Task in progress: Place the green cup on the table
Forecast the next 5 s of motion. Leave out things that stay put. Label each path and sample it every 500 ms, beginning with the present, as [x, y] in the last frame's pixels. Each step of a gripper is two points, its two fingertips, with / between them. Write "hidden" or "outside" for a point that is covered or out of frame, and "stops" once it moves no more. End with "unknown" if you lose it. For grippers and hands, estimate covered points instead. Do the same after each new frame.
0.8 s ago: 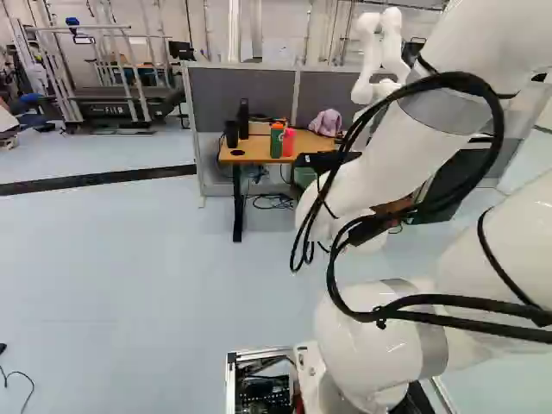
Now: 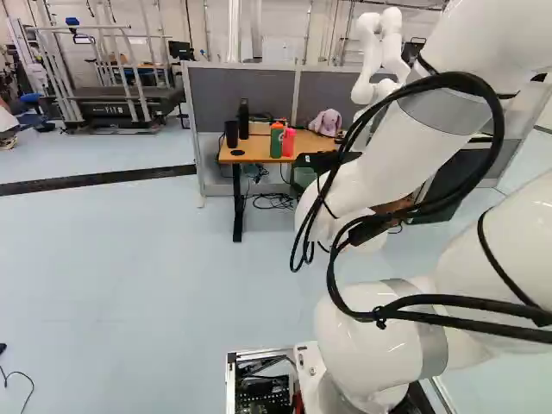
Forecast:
green cup: [306, 183] [306, 183] [306, 183] [306, 183] [306, 183] [298, 179] [294, 172] hidden hidden hidden hidden
robot gripper: [293, 185]/[320, 184] [293, 185]/[320, 184] [293, 185]/[320, 184] [293, 185]/[320, 184] [293, 185]/[320, 184] [285, 182]/[311, 180] [282, 175]/[306, 173] [281, 166]/[303, 165] [283, 161]/[303, 160] stops

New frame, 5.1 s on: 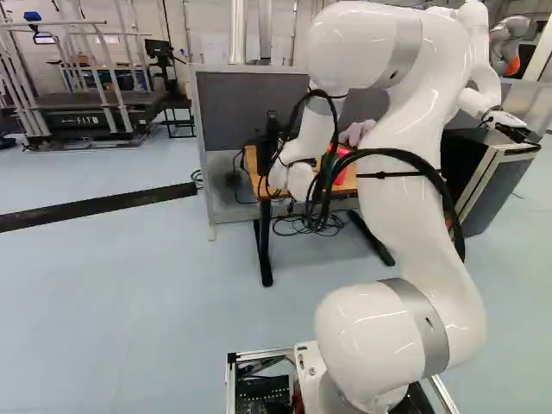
robot gripper: [287, 161]/[305, 160] [288, 166]/[306, 165] [285, 167]/[310, 166] [282, 167]/[310, 166] [280, 168]/[310, 168] [279, 170]/[310, 169] [277, 171]/[310, 170] [276, 173]/[310, 171] [277, 176]/[314, 174] [280, 180]/[320, 178] [282, 185]/[327, 182]

